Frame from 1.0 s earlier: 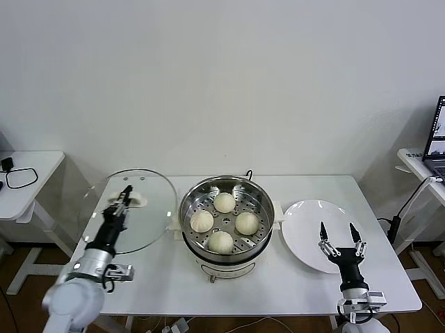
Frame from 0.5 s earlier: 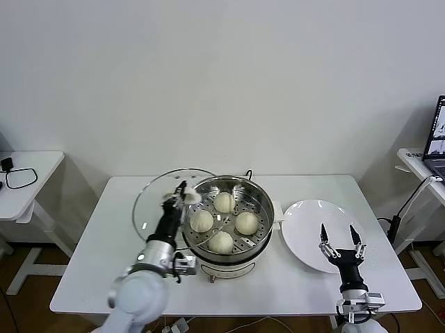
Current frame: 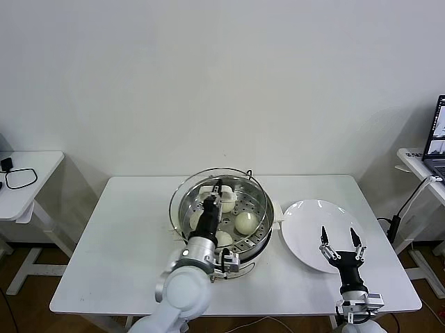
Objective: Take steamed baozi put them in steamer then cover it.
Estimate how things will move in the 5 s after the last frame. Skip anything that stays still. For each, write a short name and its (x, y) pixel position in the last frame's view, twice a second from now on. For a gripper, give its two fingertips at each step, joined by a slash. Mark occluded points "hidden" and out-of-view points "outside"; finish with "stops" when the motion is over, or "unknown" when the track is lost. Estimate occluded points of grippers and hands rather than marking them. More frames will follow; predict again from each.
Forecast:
glass lid with white handle: (218, 208) (224, 210) (226, 212) stops
robot's left gripper: (223, 177)/(223, 180) (230, 180)/(230, 183) (234, 182)/(235, 185) (236, 185)/(236, 188) (238, 186)/(238, 189) (236, 187)/(236, 189) (233, 185)/(234, 195) (219, 188)/(224, 209) (179, 191)/(206, 210) (139, 207)/(172, 214) (129, 214)/(162, 219)
robot's right gripper: (366, 228)/(337, 225) (364, 229)/(335, 226) (364, 230)/(335, 227) (363, 230)/(335, 227) (364, 230)/(335, 227) (363, 230)/(334, 227) (363, 229)/(335, 227) (366, 229)/(337, 226) (374, 225)/(344, 222) (380, 213)/(348, 210) (378, 208)/(346, 205)

